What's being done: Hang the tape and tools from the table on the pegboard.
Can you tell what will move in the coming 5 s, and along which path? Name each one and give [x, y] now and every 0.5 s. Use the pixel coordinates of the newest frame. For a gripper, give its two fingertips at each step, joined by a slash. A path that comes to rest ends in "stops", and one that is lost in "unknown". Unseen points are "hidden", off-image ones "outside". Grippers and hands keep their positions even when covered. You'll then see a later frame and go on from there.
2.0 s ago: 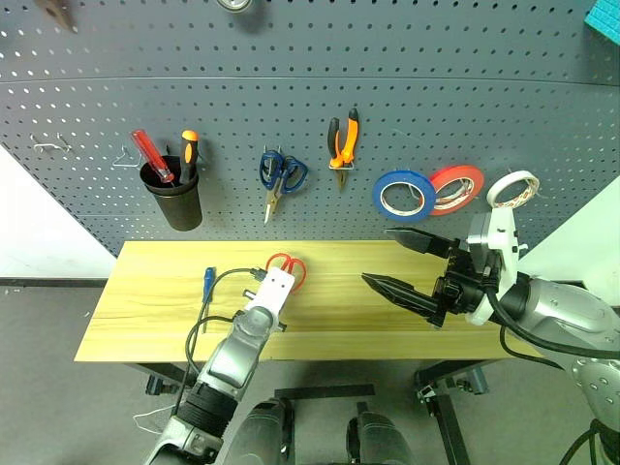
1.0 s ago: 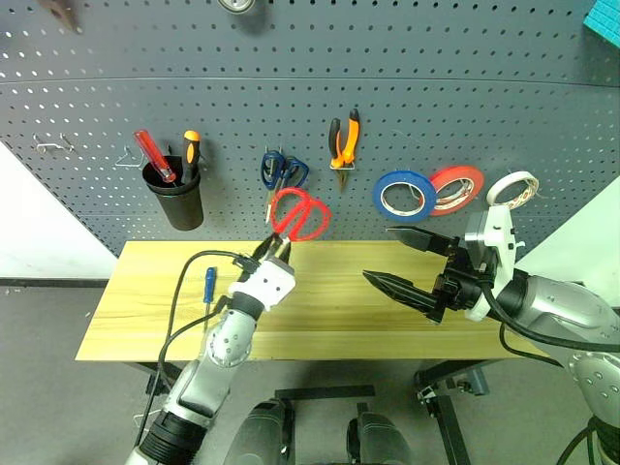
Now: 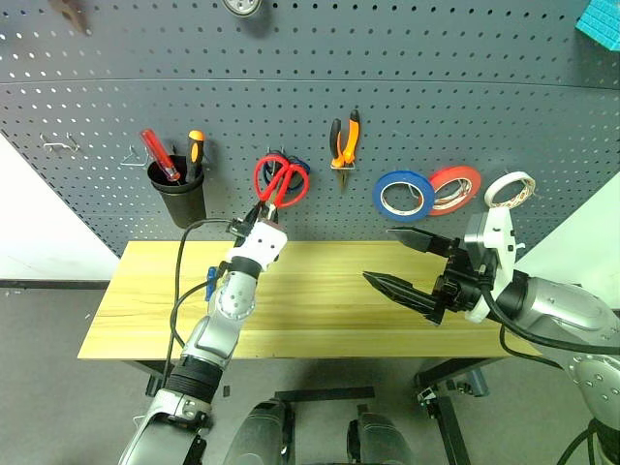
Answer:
red-handled scissors: [279, 187] [278, 192] [281, 188] [284, 185] [283, 183] [279, 185] [277, 183] [264, 174] [264, 170] [265, 169] [270, 169]
left gripper: [263, 201]/[275, 206] [262, 203]/[275, 209] [256, 200]/[280, 209] [250, 197]/[286, 209] [234, 213]/[274, 227] [169, 284]/[212, 286] [172, 288]/[213, 290] [179, 296]/[213, 296] [186, 294]/[213, 294] [200, 294]/[208, 294] [205, 291]/[214, 292]
right gripper: [362, 273]/[386, 230] [361, 274]/[384, 231] [362, 271]/[385, 228] [364, 268]/[386, 225] [365, 268]/[387, 224] [367, 273]/[391, 231] [371, 280]/[393, 237] [378, 292]/[398, 248] [384, 299]/[403, 253] [384, 298]/[402, 253] [380, 293]/[397, 249]

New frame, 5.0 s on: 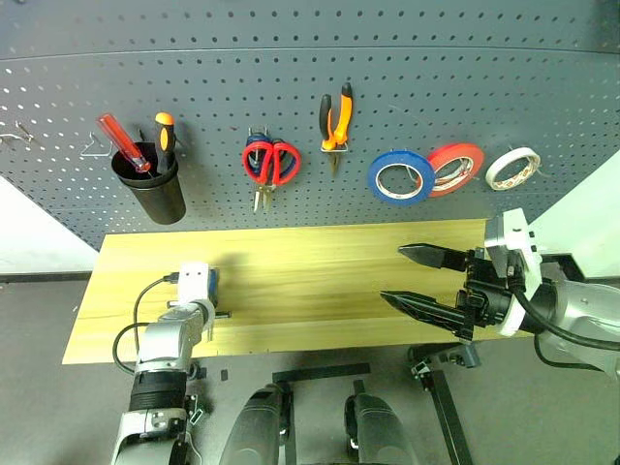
red-handled scissors: [270, 169] [269, 171] [272, 179] [281, 186] [292, 192] [294, 192] [285, 190] [276, 183] [268, 178] [272, 180] [280, 188]
blue-handled screwdriver: [212, 293] [253, 278] [278, 228] [269, 185] [217, 113] [156, 107] [164, 113] [166, 135] [165, 149] [163, 177] hidden
left gripper: [205, 291]/[214, 292] [246, 277]/[256, 281] [271, 230]/[282, 234] [258, 189]/[271, 197] [209, 117]/[224, 123] [148, 110]/[165, 115] [158, 117]/[174, 121] [159, 140]/[177, 144] [159, 155]/[177, 158] [149, 137]/[205, 147] [190, 94]/[245, 120]
right gripper: [380, 293]/[397, 249] [371, 271]/[391, 230] [367, 262]/[388, 221] [369, 251]/[391, 209] [377, 241]/[398, 196] [383, 242]/[404, 198] [387, 254]/[409, 211] [393, 260]/[415, 218] [394, 263]/[417, 221] [391, 257]/[413, 215] [383, 240]/[406, 198]

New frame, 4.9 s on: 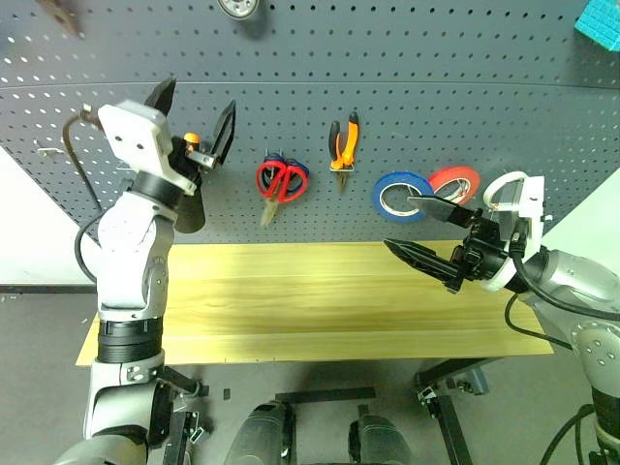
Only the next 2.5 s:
red-handled scissors: [280, 187] [282, 192] [279, 200] [280, 205] stops
left gripper: [173, 77]/[234, 100] [255, 165]/[289, 202] [247, 241]/[279, 269] [242, 264]/[275, 287] [254, 287]/[285, 309] [265, 295]/[296, 321]
right gripper: [384, 240]/[407, 198] [382, 241]/[405, 200] [392, 281]/[426, 263] [384, 304]/[420, 295] [365, 309]/[399, 299] [359, 312]/[391, 299]

